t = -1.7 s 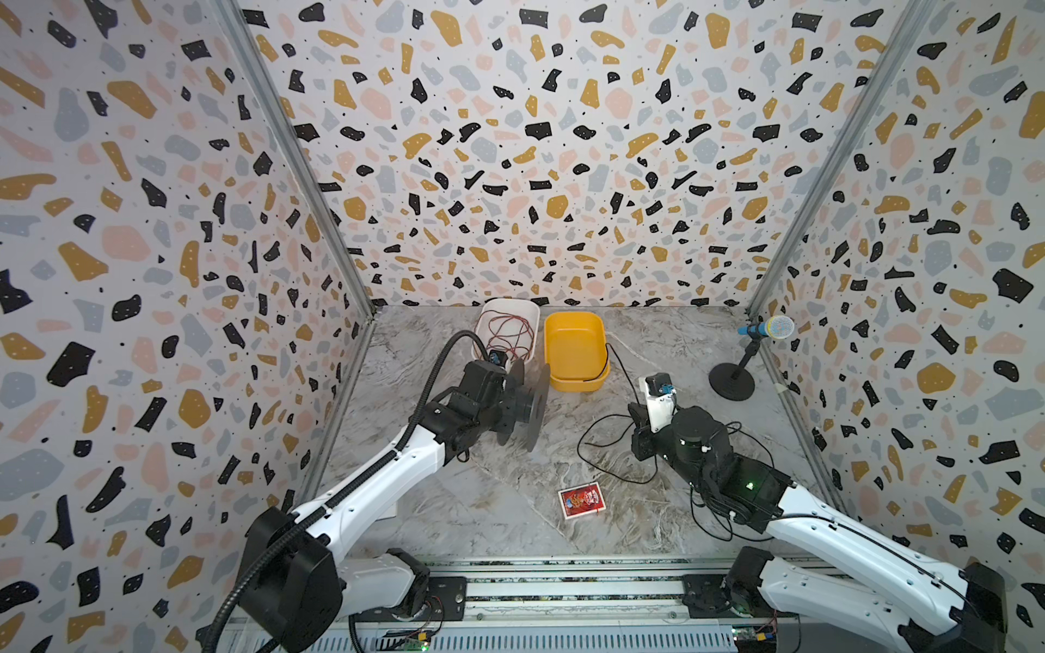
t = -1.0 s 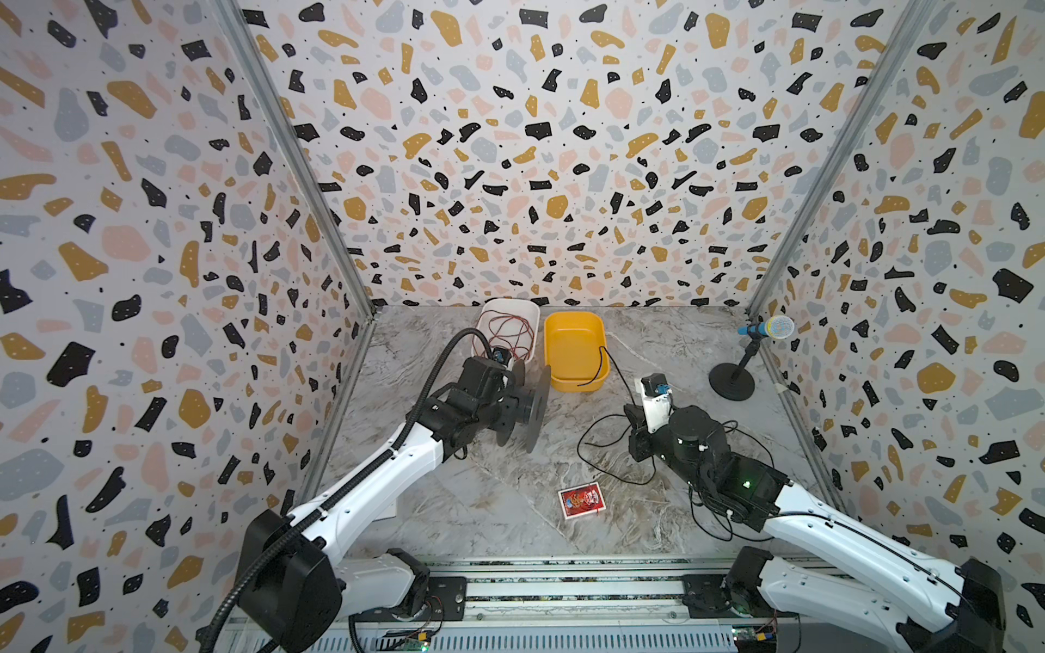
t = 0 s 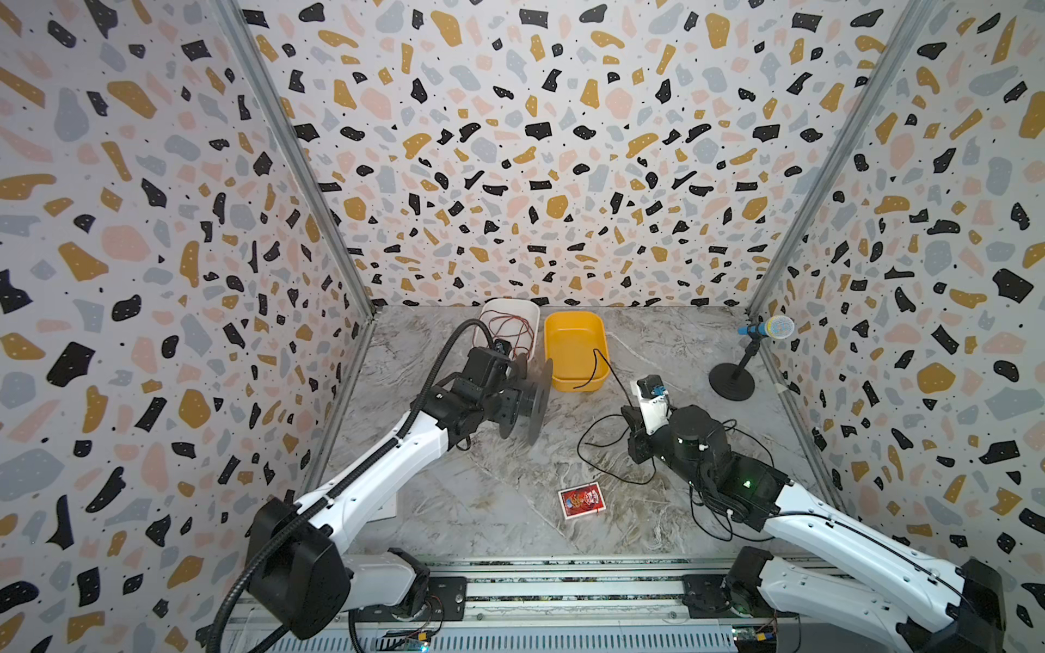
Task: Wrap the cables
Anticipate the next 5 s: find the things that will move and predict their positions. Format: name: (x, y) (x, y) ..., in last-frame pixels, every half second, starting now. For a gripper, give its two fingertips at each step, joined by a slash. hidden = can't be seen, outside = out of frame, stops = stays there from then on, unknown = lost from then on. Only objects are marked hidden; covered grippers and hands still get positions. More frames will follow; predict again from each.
black cable: (640, 457) (652, 463) (663, 469) (660, 464) (656, 459) stops
robot's left gripper: (488, 389)/(517, 397) (505, 371)/(537, 388) (521, 361)/(544, 378) (532, 370)/(532, 370) (523, 375)/(523, 375) (518, 376)/(519, 376) (500, 372)/(528, 378) (505, 378)/(525, 381) (513, 385)/(516, 385) (515, 396)/(521, 398) (488, 387)/(522, 397)
robot's right gripper: (622, 410)/(624, 409) (605, 405)/(606, 404) (585, 432)/(586, 430) (579, 422)/(585, 410) (561, 414)/(582, 390) (568, 394)/(569, 393) (600, 381)/(601, 381) (624, 374)/(625, 373) (626, 382)/(627, 381) (611, 389)/(612, 388) (590, 396)/(591, 395)

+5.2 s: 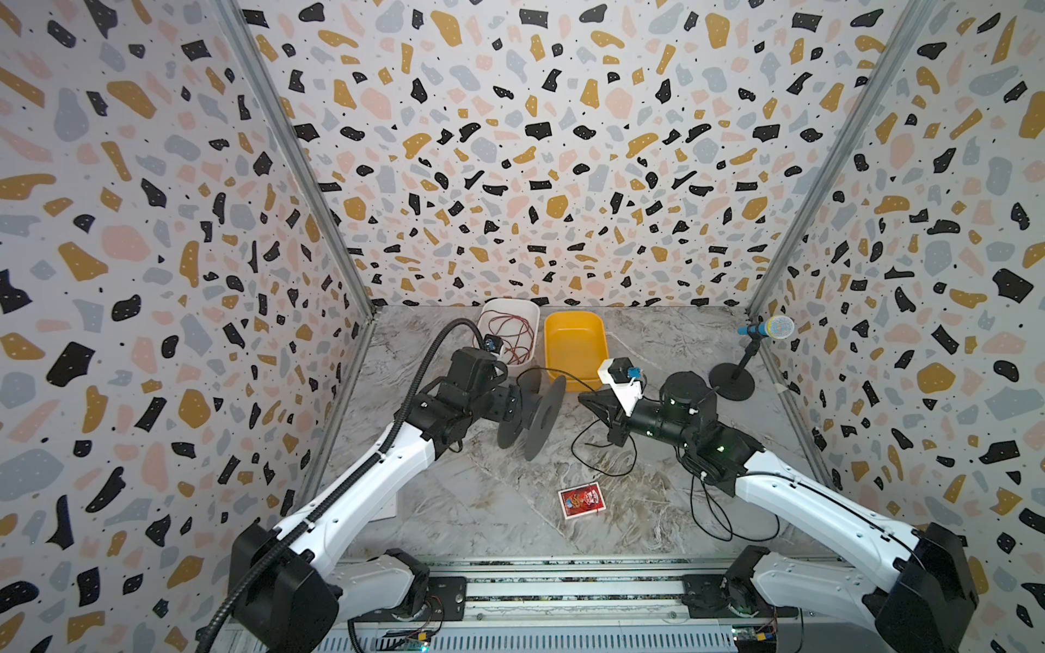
robot's left gripper: (477, 380)/(513, 389) (479, 395)/(508, 398) (501, 390)/(527, 395) (511, 386)/(528, 390) (520, 381)/(532, 384) (526, 382)/(530, 383) (526, 394)/(526, 394) (514, 394)/(514, 394) stops
robot's right gripper: (579, 399)/(579, 398) (577, 398)/(577, 397) (575, 404)/(576, 404) (575, 405)/(576, 404) (576, 400)/(576, 400) (571, 398)/(572, 397) (568, 397)/(571, 394) (553, 409)/(574, 388) (563, 399)/(595, 379) stops

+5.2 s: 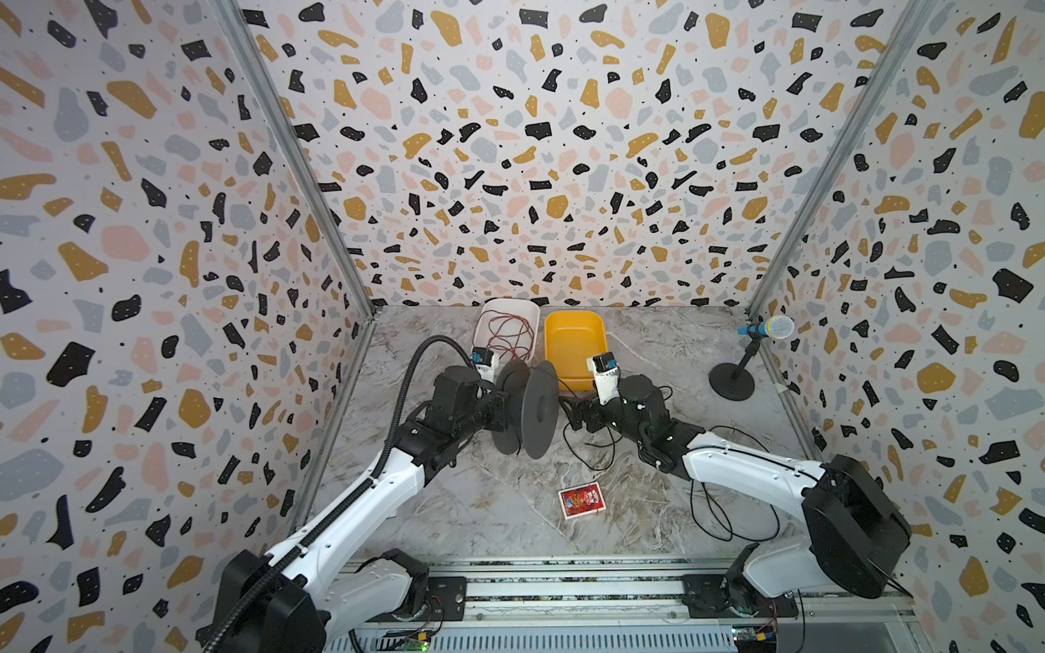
robot's right gripper: (560, 399)/(592, 384) (558, 408)/(589, 391) (568, 404)/(596, 386) (575, 418)/(599, 398) (589, 435)/(610, 418) (592, 437)/(605, 426) (592, 434)/(598, 430) (592, 423)/(593, 422) (592, 416)/(593, 415) (592, 413)/(593, 412) (587, 398)/(588, 397)

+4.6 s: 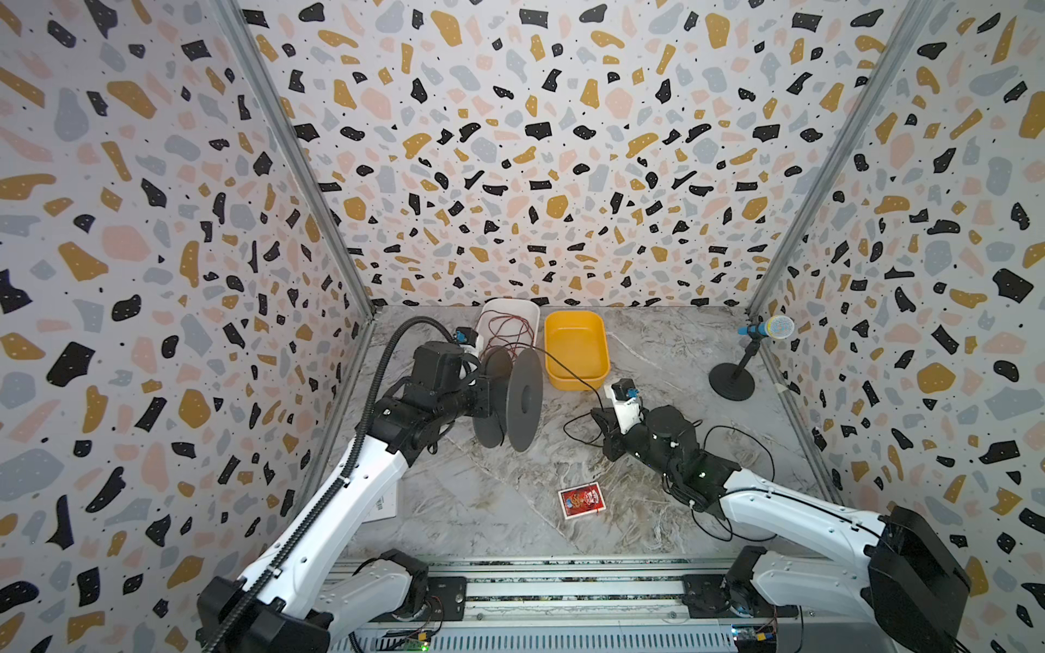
grey spool: (508, 398) (510, 399) (512, 399) (519, 393) (521, 371) (512, 354) (500, 341) (493, 332) stops
robot's left gripper: (492, 383)/(492, 383) (494, 383)/(494, 383) (494, 385)/(495, 385) (502, 376)/(503, 376) (502, 358)/(503, 358) (485, 351)/(486, 351) (470, 327)/(470, 326) (467, 332)/(468, 332) (467, 333)/(468, 333) (467, 333)/(468, 333) (464, 325)/(464, 325)
robot's right gripper: (592, 412)/(593, 411) (586, 397)/(587, 396) (583, 377)/(585, 377) (591, 378)/(592, 377) (574, 408)/(575, 408) (549, 425)/(550, 425) (539, 423)/(553, 412) (549, 422)/(575, 398) (542, 434)/(561, 412) (537, 412)/(539, 410) (519, 436)/(520, 435)

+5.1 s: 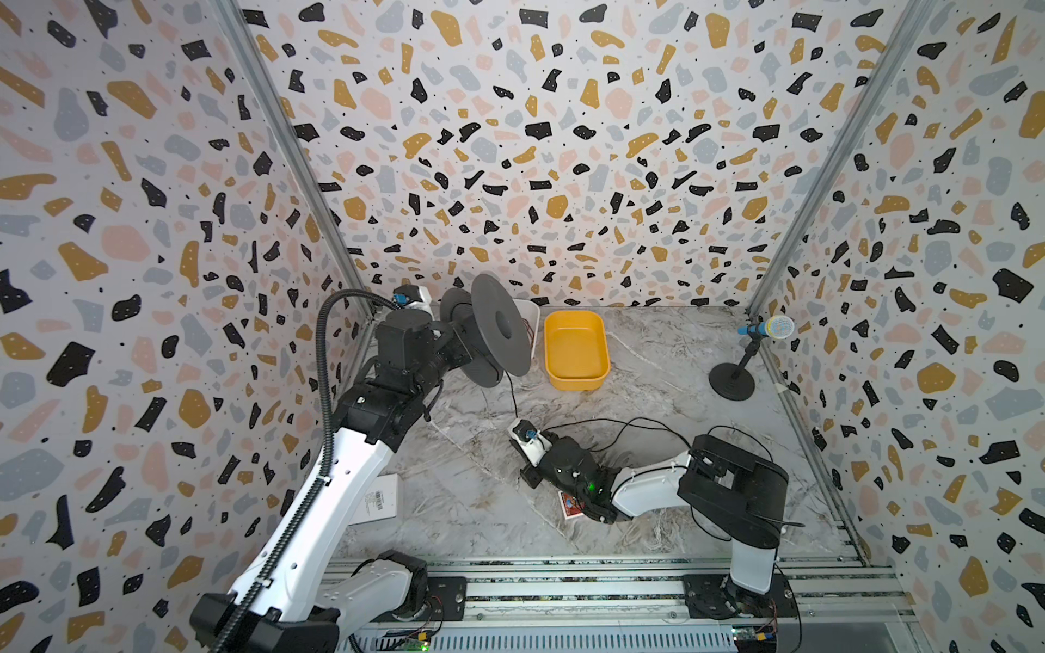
grey spool: (487, 330) (471, 348) (459, 370) (483, 389) (494, 393) (498, 389) (501, 385) (501, 384) (499, 378) (497, 372) (488, 362)
robot's left gripper: (461, 328)/(461, 327) (443, 349)/(443, 348) (454, 363)/(454, 362) (473, 372)/(473, 372) (483, 378)/(484, 378) (481, 371)/(481, 371) (485, 368)/(486, 368) (487, 366)/(487, 366) (482, 365)/(483, 365) (478, 358)/(478, 358) (467, 352)/(467, 352)
robot's right gripper: (512, 440)/(513, 439) (487, 459)/(488, 457) (503, 406)/(504, 405) (533, 351)/(534, 349) (530, 350)/(531, 349) (543, 399)/(558, 383) (560, 415)/(582, 393) (549, 427)/(566, 405) (555, 418)/(563, 409) (565, 405)/(566, 405) (558, 425)/(559, 424)

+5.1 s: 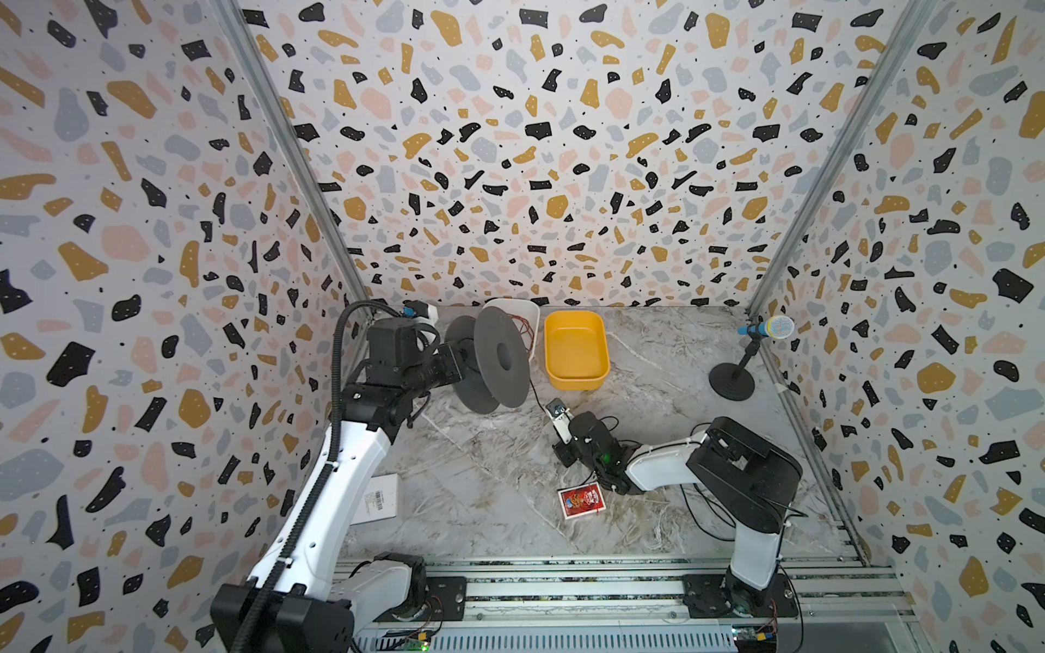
grey spool: (487, 361) (473, 357) (456, 356) (452, 364) (470, 380) (482, 393) (475, 400) (484, 396) (493, 393) (500, 390) (501, 390)
black cable: (640, 455) (629, 462) (615, 469) (601, 464) (598, 451) (594, 439) (594, 439) (597, 439) stops
robot's left gripper: (465, 351)/(466, 351) (453, 350)/(454, 350) (436, 357)/(436, 357) (434, 361)/(434, 361) (446, 368)/(446, 368) (467, 375)/(467, 375) (469, 380)/(470, 380) (482, 378)/(482, 378) stops
robot's right gripper: (555, 427)/(556, 427) (533, 442)/(534, 441) (501, 436)/(502, 435) (487, 405)/(488, 403) (507, 363)/(508, 361) (507, 341)/(508, 340) (507, 353)/(508, 352) (534, 399)/(543, 391) (537, 409)/(556, 393) (547, 401)/(576, 382) (570, 400)/(599, 390)

